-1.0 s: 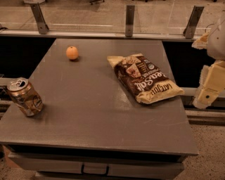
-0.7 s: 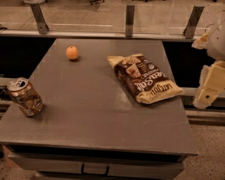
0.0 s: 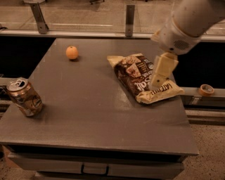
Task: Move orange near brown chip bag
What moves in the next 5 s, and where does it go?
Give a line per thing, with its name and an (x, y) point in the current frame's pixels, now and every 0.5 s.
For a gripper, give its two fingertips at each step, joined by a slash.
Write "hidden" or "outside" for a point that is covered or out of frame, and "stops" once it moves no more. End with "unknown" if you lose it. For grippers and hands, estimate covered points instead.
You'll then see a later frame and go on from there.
orange: (72, 53) (72, 53) (72, 53) (72, 53) (72, 53) (72, 53) (72, 53) (73, 52) (74, 50) (80, 44) (92, 45)
robot gripper: (152, 88)/(151, 38) (128, 76)/(129, 28) (115, 72)/(119, 28) (96, 68)/(104, 28) (76, 65)/(87, 28) (62, 64)/(75, 31) (60, 67)/(73, 38) (65, 64)/(73, 44) (71, 55)/(74, 47) (77, 50)/(81, 41) (90, 52)/(93, 42)

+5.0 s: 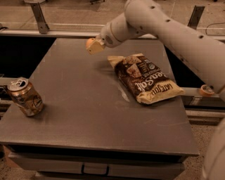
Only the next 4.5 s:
orange: (92, 45) (100, 54) (105, 63) (107, 71) (107, 73) (108, 75) (112, 76) (110, 74) stops
robot gripper: (90, 52)/(93, 42) (99, 62)/(101, 50) (105, 71)/(105, 57) (108, 78)/(106, 64) (109, 81)/(105, 66) (111, 83)/(105, 64) (117, 88)/(103, 59) (125, 82)/(110, 45) (134, 68)/(129, 25) (156, 46)/(156, 8)

